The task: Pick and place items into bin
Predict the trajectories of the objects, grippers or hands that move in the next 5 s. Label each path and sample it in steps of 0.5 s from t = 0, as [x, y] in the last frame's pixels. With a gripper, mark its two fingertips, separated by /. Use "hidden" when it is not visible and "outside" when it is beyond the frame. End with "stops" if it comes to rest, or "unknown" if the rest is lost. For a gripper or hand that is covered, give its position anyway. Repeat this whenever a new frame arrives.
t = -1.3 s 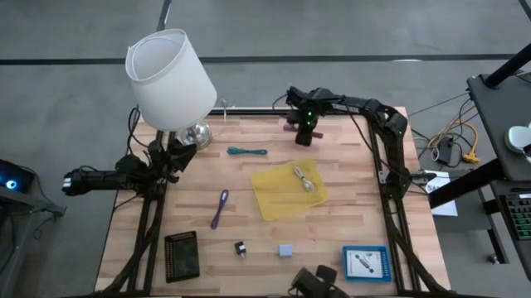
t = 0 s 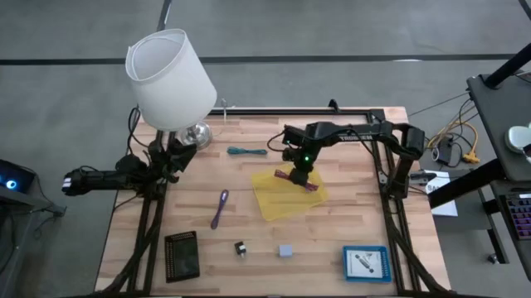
maroon bundled cable: [296, 180] [295, 185] [293, 189] stops
robot's left gripper: [196, 146]/[195, 150] [196, 146]/[195, 150] [196, 146]/[195, 150] [199, 145]/[198, 149] [201, 141]/[201, 145] [230, 131]/[231, 138] [268, 126]/[271, 132] [288, 126]/[290, 133] [296, 132]/[299, 139] [281, 136]/[284, 142] [263, 141]/[269, 149]
robot's right gripper: [294, 184]/[294, 183] [290, 183]/[291, 179] [281, 139]/[280, 135] [307, 132]/[307, 130] [316, 137]/[316, 136] [316, 138]/[317, 136] [316, 138]/[317, 137] [315, 141]/[316, 139] stops

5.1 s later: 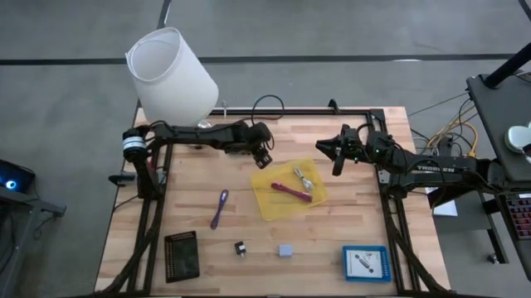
teal bundled cable: hidden hidden hidden [247, 152] [247, 155] [248, 157] [257, 151] [278, 144] [289, 158] [285, 171] [292, 181]
robot's left gripper: [261, 140]/[267, 149] [257, 137]/[266, 142] [257, 142]/[264, 148] [257, 143]/[262, 152] [257, 149]/[262, 157] [260, 153]/[261, 155] [268, 145]/[268, 146] [294, 134]/[294, 135] [298, 152]/[298, 153] [295, 159]/[296, 161] [296, 157]/[298, 162]

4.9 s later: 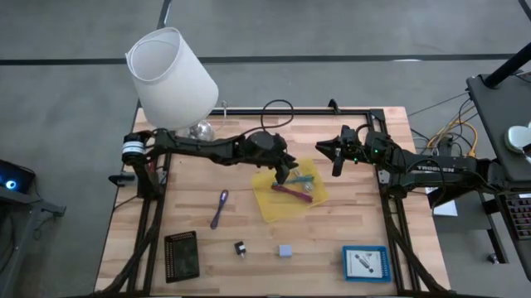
purple bundled cable: [220, 209] [220, 209] [220, 209] [220, 209] [220, 209] [220, 209] [222, 208] [228, 207] [231, 206] [239, 202] [256, 193]
robot's left gripper: [296, 157]/[298, 162] [297, 161]/[299, 165] [286, 176]/[287, 180] [255, 184]/[258, 187] [228, 200]/[233, 202] [229, 207]/[233, 209] [229, 206]/[234, 208] [236, 204]/[241, 206] [239, 203]/[243, 205] [243, 201]/[247, 203] [262, 185]/[265, 186]

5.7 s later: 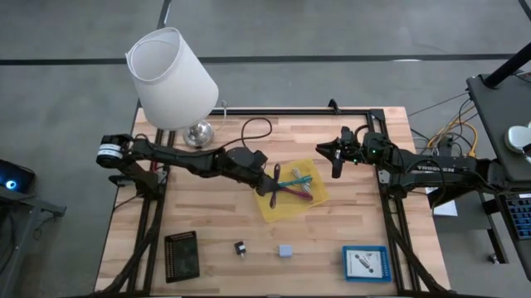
purple bundled cable: [275, 185] [278, 178] [273, 173] [269, 168] [270, 167] [270, 167] [271, 167] [271, 167] [277, 174] [283, 179] [288, 177]
robot's left gripper: [279, 181]/[282, 186] [281, 174]/[283, 187] [273, 172]/[273, 188] [273, 165]/[275, 181] stops
robot's right gripper: [314, 148]/[315, 146] [314, 148]/[315, 146] [314, 148]/[314, 146] [307, 152]/[306, 147] [285, 156]/[285, 150] [275, 156]/[275, 150] [275, 157]/[276, 153] [276, 156]/[276, 156] [284, 167]/[284, 167] stops

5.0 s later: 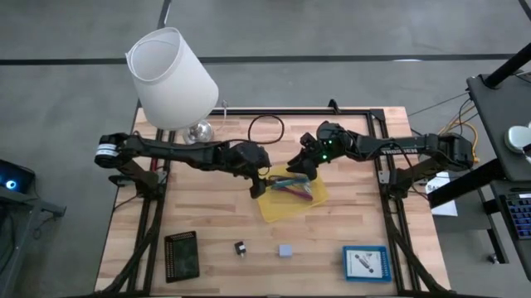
robot's left gripper: [272, 165]/[275, 180] [263, 198]/[264, 211] [248, 231]/[238, 247] [248, 245]/[234, 257] [252, 244]/[238, 256] [251, 246]/[241, 254] [237, 237]/[232, 243] [212, 239]/[211, 246] [188, 249]/[188, 256] [182, 247]/[183, 257] [187, 244]/[189, 261]

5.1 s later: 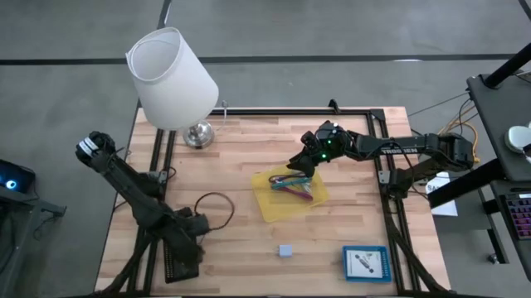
lavender charger cube: [285, 250] [285, 250] [285, 250] [285, 250] [285, 252] [281, 248] [268, 228] [265, 221] [265, 217] stops
robot's left gripper: [199, 241]/[201, 257] [235, 217]/[239, 234] [234, 215]/[237, 232] [233, 216]/[235, 234] [233, 218]/[235, 235] [233, 218]/[235, 235] [240, 218]/[243, 233] [248, 214]/[252, 223] [258, 210]/[264, 217] [262, 207]/[266, 211] [263, 216]/[265, 219]
robot's right gripper: [286, 166]/[288, 162] [288, 198]/[285, 189] [292, 235]/[290, 223] [285, 263]/[282, 246] [284, 263]/[283, 248] [286, 257]/[285, 247] [268, 228]/[269, 216] [265, 222]/[266, 211] stops

